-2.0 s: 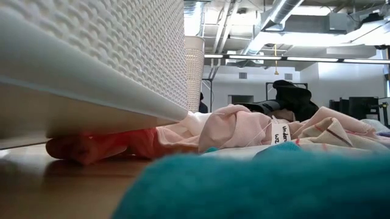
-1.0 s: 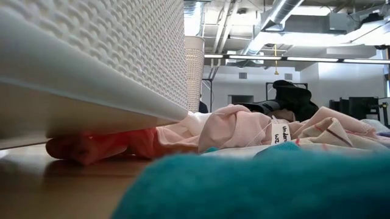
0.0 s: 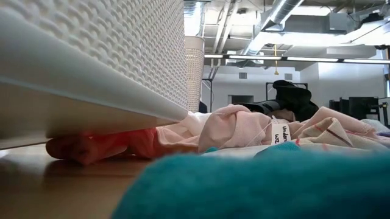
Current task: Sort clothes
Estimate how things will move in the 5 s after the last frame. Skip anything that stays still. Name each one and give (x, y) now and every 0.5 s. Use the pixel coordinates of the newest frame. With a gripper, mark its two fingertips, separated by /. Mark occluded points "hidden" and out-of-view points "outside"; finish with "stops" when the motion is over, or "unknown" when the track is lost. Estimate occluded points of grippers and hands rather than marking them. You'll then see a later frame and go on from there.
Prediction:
robot's right gripper: outside outside outside outside outside (324, 18)/(312, 23) (330, 52)/(318, 52) (284, 57)/(279, 56) (247, 71)/(244, 73) (253, 94)/(248, 98) (268, 139)/(264, 134)

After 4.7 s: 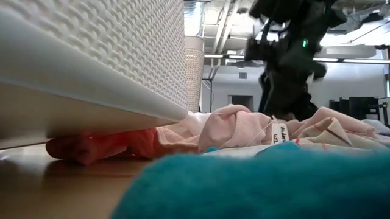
black garment: (286, 110) (289, 112) (277, 89) (257, 58) (240, 37) (225, 19) (242, 12) (239, 10) (236, 13) (232, 20) (221, 25)
gray garment: (369, 129) (371, 130) (358, 122) (355, 121) stops
robot's right gripper: (267, 122)/(261, 120) (266, 132)/(266, 130) (255, 68)/(255, 68) (242, 3)/(242, 3) outside outside outside outside outside outside outside

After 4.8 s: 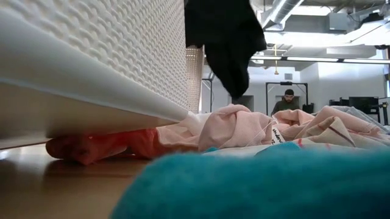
black garment: (224, 27) (216, 20) (209, 14) (195, 7) (189, 11) (186, 12) (184, 32) hidden hidden hidden hidden
robot's left gripper: outside outside outside outside outside (171, 2)/(171, 2) (166, 23)/(166, 23) (162, 47)/(162, 47) (160, 52)/(160, 51) (158, 55)/(158, 49) (159, 42)/(159, 34)
robot's right gripper: outside outside outside outside outside outside outside outside outside outside (341, 24)/(331, 25)

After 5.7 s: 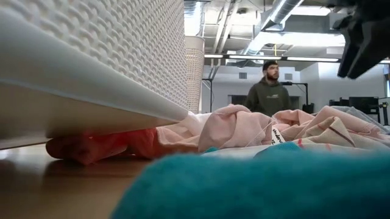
gray garment: (355, 122) (355, 122) (355, 122) (360, 126) (366, 131) (364, 119) (350, 87) (329, 54) (303, 29) (278, 5) (279, 6)
robot's right gripper: (352, 79)/(342, 77) (363, 106)/(353, 102) (367, 117)/(360, 114) (369, 140)/(362, 136) (364, 141)/(363, 141) (359, 117)/(359, 117) (339, 60)/(339, 60) outside outside outside outside

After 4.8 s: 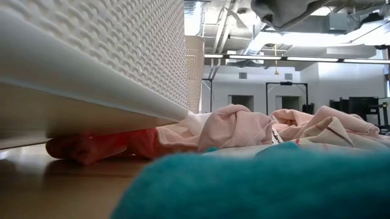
gray garment: (285, 5) (269, 9) (212, 17) hidden hidden hidden hidden hidden hidden hidden hidden
robot's left gripper: outside outside outside (168, 24)/(168, 24) (162, 40)/(162, 40) (152, 61)/(152, 61) (150, 66)/(150, 66) (158, 54)/(159, 53) (190, 6)/(190, 1) outside outside

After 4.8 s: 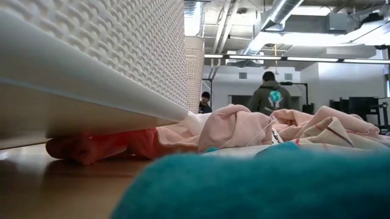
white garment with tag: hidden hidden hidden hidden (388, 100) (367, 74) (297, 55) (242, 35) (219, 15) (208, 9) (208, 9)
robot's right gripper: outside outside outside outside outside (335, 12)/(335, 12) outside outside outside outside outside

